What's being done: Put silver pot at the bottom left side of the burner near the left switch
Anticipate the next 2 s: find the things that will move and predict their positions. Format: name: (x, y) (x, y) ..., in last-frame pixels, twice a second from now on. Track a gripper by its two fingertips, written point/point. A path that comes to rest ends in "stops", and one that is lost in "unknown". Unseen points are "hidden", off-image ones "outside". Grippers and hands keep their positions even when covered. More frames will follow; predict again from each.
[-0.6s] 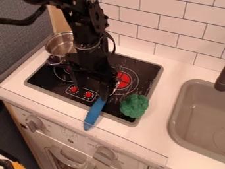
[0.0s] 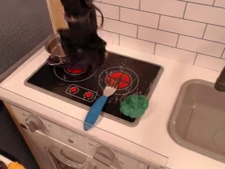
silver pot: (63, 48) (61, 48) (59, 48) (57, 48) (47, 62)
black robot gripper: (72, 64)/(95, 71) (71, 59)/(89, 65) (71, 55)/(83, 59) (70, 50)/(77, 53) (62, 62)/(69, 65)

